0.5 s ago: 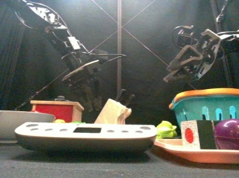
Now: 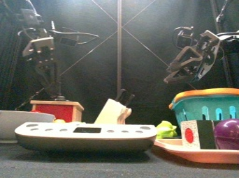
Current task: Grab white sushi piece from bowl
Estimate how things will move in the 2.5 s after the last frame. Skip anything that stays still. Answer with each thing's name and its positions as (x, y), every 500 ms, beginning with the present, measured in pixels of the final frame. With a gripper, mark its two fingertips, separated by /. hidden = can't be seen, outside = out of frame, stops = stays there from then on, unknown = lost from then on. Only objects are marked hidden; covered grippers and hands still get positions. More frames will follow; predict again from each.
left gripper: (52, 98)/(58, 97) (38, 106)/(46, 105) (24, 114)/(33, 113) (12, 123)/(25, 121) (11, 128)/(25, 127) (11, 129)/(25, 128)

